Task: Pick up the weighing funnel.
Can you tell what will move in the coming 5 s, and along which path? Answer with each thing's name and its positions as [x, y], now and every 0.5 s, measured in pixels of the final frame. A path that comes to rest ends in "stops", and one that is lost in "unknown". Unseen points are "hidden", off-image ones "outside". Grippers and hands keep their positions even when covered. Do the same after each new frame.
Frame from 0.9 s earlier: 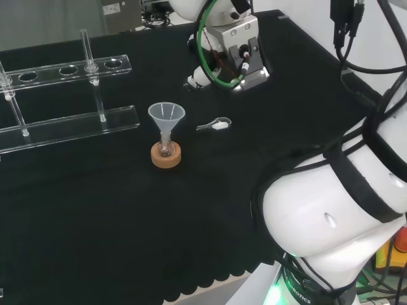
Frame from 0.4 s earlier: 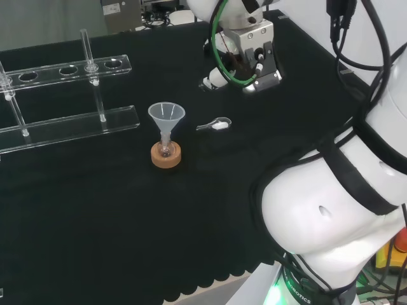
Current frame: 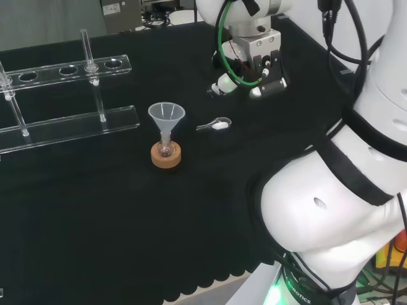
robot's hand: [212, 78] [221, 85] [224, 92] [222, 100] [223, 106] [219, 112] [220, 117] [220, 119] [218, 121] stops

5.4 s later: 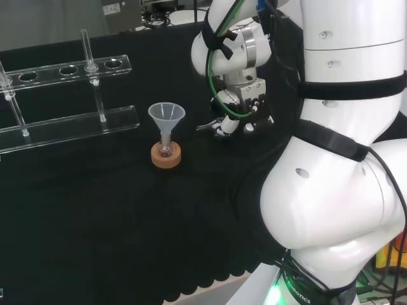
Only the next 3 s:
small glass weighing funnel with white powder: [215, 125] [215, 125] [215, 125] [217, 125] [219, 125] [221, 120] [224, 115]
robot's hand: [216, 123] [215, 124] [216, 125] [217, 127] [221, 125] [222, 123] [225, 117]

